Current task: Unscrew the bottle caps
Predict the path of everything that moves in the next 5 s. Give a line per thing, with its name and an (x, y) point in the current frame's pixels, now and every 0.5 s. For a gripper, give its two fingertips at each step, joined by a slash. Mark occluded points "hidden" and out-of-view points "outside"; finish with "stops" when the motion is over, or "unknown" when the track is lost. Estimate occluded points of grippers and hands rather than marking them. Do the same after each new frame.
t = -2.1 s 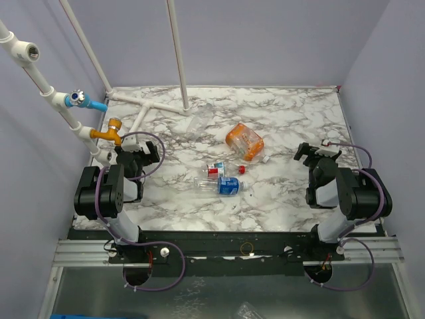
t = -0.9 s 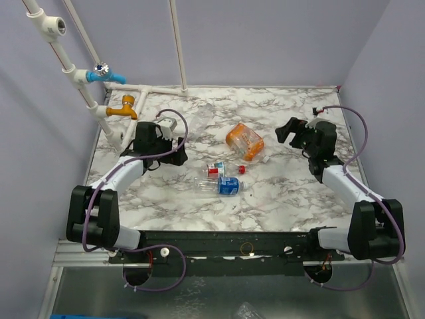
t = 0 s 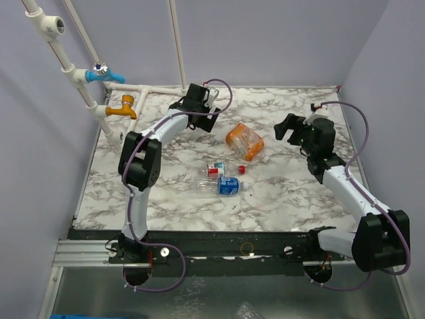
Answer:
clear unlabelled plastic bottle: (200, 122) (200, 122) (201, 122) (208, 121) (212, 123) (211, 127) (205, 136) (198, 153) (200, 152) (202, 155) (202, 155)
blue and white bottle cap: hidden hidden hidden (233, 99) hidden hidden hidden hidden hidden (213, 119) (214, 124)
robot's left gripper: (190, 118)/(208, 127) (188, 116)/(205, 125) (198, 127)/(203, 130) (203, 111)/(209, 116) (209, 133)/(213, 141) (209, 130)/(213, 137) (205, 126)/(219, 144) (213, 139)/(219, 148) (215, 138)/(221, 147) (221, 150)/(216, 163) (220, 139)/(222, 152)
robot's right gripper: (276, 126)/(296, 129) (270, 127)/(289, 130) (268, 126)/(287, 128) (248, 103)/(267, 103) (239, 91)/(253, 92) (230, 101)/(237, 103) (221, 108)/(224, 109) (208, 118)/(212, 117) (206, 116)/(210, 114) (210, 131)/(209, 124) (208, 115)/(219, 98)

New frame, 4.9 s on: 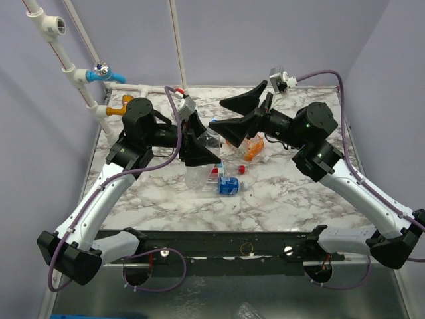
clear unlabelled plastic bottle: (203, 158) (199, 141) (199, 140) (205, 147) (205, 157) (205, 141) (203, 130) (202, 130) (202, 132) (209, 157) (207, 166)
blue and white bottle cap: (214, 124) hidden hidden (218, 116) (218, 126) hidden (214, 100) hidden hidden (226, 125) (226, 137)
robot's left gripper: (222, 145)/(221, 158) (213, 126)/(220, 139) (212, 124)/(220, 137) (222, 131)/(226, 145) (226, 153)/(221, 170) (221, 124)/(225, 140) (214, 114)/(223, 129) (215, 113)/(224, 127) (217, 114)/(225, 128) (233, 142)/(229, 160) (233, 160)/(223, 176)
robot's right gripper: (209, 123)/(219, 102) (199, 109)/(212, 101) (201, 106)/(206, 104) (206, 113)/(209, 108) (209, 143)/(207, 128) (209, 105)/(222, 90) (204, 103)/(213, 96) (201, 100)/(208, 95) (202, 98)/(208, 95) (211, 131)/(210, 121) (217, 152)/(209, 134)

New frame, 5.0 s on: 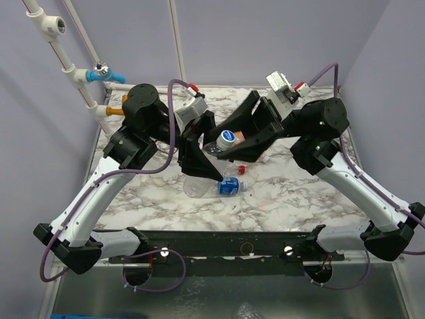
clear unlabelled plastic bottle: (207, 166) (209, 145) (206, 129) (206, 129) (206, 129) (207, 129) (207, 133) (208, 152) (207, 164) (202, 153) (199, 134)
blue and white bottle cap: (226, 138) (221, 119) (222, 100) (221, 99) (221, 98) (220, 97) hidden hidden (226, 139) (220, 134) (220, 123)
robot's left gripper: (233, 160)/(223, 176) (226, 125)/(230, 144) (220, 112)/(228, 129) (221, 112)/(229, 128) (221, 111)/(229, 127) (221, 111)/(229, 127) (221, 112)/(229, 128) (228, 123)/(233, 140) (232, 158)/(224, 177) (224, 137)/(224, 159) (212, 114)/(219, 132)
robot's right gripper: (217, 153)/(209, 133) (213, 101)/(224, 78) (202, 104)/(213, 92) (206, 105)/(214, 96) (211, 101)/(221, 90) (207, 97)/(216, 87) (207, 96)/(213, 91) (210, 112)/(213, 104) (216, 156)/(212, 144) (229, 130)/(234, 89) (201, 100)/(216, 84)

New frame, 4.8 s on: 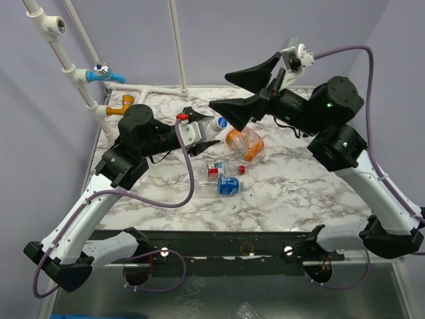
clear unlabelled plastic bottle: (199, 138) (198, 128) (199, 124) (204, 145) (208, 160) (208, 147) (207, 135) (208, 132) (210, 140) (209, 158) (206, 140)
blue and white bottle cap: (220, 123) hidden hidden (228, 135) (228, 138) hidden hidden hidden hidden (229, 132) hidden
robot's left gripper: (215, 120)/(221, 140) (211, 111)/(220, 128) (212, 107)/(222, 123) (230, 124)/(232, 142) (233, 154)/(225, 172) (231, 127)/(233, 145) (224, 113)/(231, 130) (224, 110)/(231, 126) (234, 128)/(235, 146) (234, 157)/(226, 174) (227, 119)/(233, 136)
robot's right gripper: (210, 101)/(224, 76) (204, 96)/(218, 85) (208, 92)/(213, 89) (214, 111)/(216, 103) (219, 149)/(214, 120) (219, 89)/(235, 67) (212, 92)/(226, 82) (212, 92)/(217, 89) (215, 112)/(218, 104) (217, 144)/(215, 125) (213, 88)/(232, 70)

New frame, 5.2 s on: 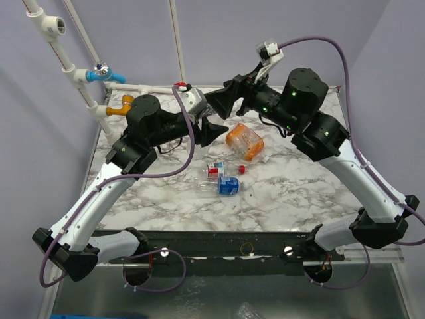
clear unlabelled plastic bottle: (205, 128) (202, 126) (213, 157) (213, 154) (210, 141) (208, 133) (207, 133) (214, 155) (210, 154) (211, 133) (209, 128)
blue and white bottle cap: hidden hidden (232, 126) hidden (226, 104) hidden hidden hidden (230, 128) hidden (225, 95)
robot's left gripper: (220, 111)/(229, 126) (217, 110)/(227, 125) (236, 145)/(232, 162) (235, 153)/(230, 170) (222, 122)/(230, 136) (218, 118)/(227, 131) (219, 117)/(228, 130) (237, 151)/(233, 168) (235, 144)/(232, 161) (227, 114)/(234, 130) (223, 110)/(232, 126)
robot's right gripper: (204, 95)/(223, 83) (210, 95)/(216, 92) (219, 131)/(220, 122) (215, 133)/(222, 101) (203, 87)/(227, 75) (202, 95)/(221, 88) (208, 96)/(214, 94) (217, 136)/(216, 126) (218, 120)/(228, 91) (209, 100)/(227, 86) (217, 101)/(223, 97)

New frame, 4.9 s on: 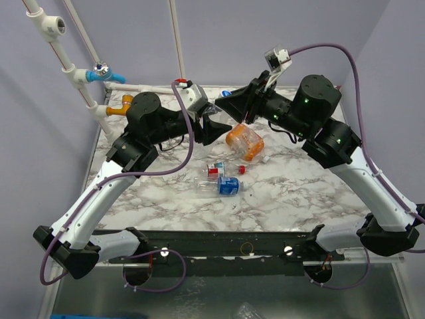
clear unlabelled plastic bottle: (209, 127) (210, 131) (210, 135) (211, 139) (209, 130) (210, 129) (209, 153) (207, 163) (201, 170) stops
blue and white bottle cap: (225, 95) hidden hidden hidden hidden hidden (240, 135) (243, 103) hidden hidden hidden
robot's left gripper: (223, 109)/(231, 125) (229, 122)/(233, 139) (231, 136)/(232, 154) (227, 124)/(231, 141) (221, 111)/(229, 126) (221, 110)/(230, 125) (233, 151)/(228, 168) (230, 154)/(226, 171) (218, 159)/(220, 176) stops
robot's right gripper: (217, 100)/(222, 96) (217, 113)/(220, 106) (213, 122)/(223, 95) (209, 104)/(223, 88) (210, 100)/(219, 92) (213, 95)/(219, 91) (224, 134)/(224, 124) (232, 103)/(236, 95) (271, 153)/(277, 154) (275, 166)/(281, 168) (276, 171)/(281, 174)

